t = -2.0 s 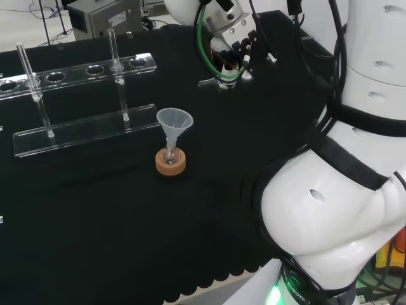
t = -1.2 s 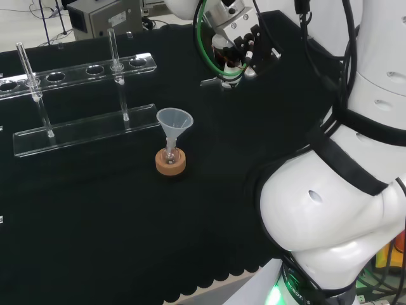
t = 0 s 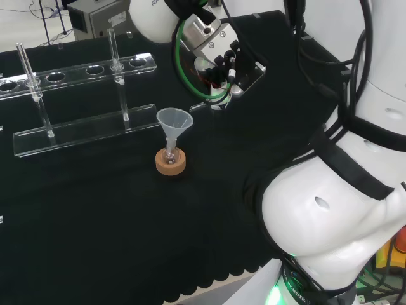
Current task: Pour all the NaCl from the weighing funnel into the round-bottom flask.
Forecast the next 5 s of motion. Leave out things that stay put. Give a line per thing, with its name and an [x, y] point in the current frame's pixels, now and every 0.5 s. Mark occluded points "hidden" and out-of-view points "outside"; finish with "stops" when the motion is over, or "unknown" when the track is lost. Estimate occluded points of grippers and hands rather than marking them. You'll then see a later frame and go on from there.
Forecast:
glass weighing funnel: [214, 99] [210, 98] [208, 97] [205, 98] [203, 99] [201, 100] [200, 101] [198, 102] [196, 103] [194, 104] [192, 104]
robot's hand: [219, 106] [214, 105] [213, 104] [210, 103] [208, 103] [208, 103] [208, 102] [207, 102] [206, 100] [204, 99] [203, 98]

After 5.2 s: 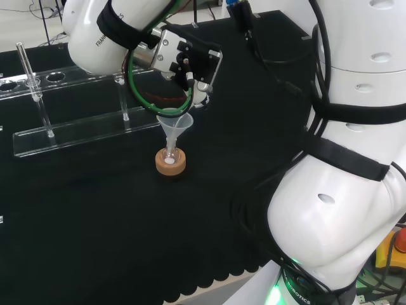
glass weighing funnel: [192, 104] [190, 104] [189, 104] [188, 103] [186, 103] [184, 103] stops
robot's hand: [203, 97] [201, 96] [199, 96] [199, 94] [197, 93] [195, 92] stops

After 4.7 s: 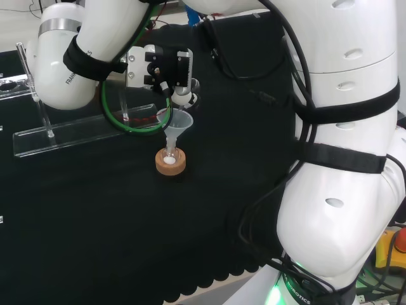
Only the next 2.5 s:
glass weighing funnel: [181, 104] [183, 102] [184, 100] [189, 96] [196, 92] [201, 88]
robot's hand: [191, 92] [191, 93] [191, 91] [198, 90] [204, 90] [208, 91]

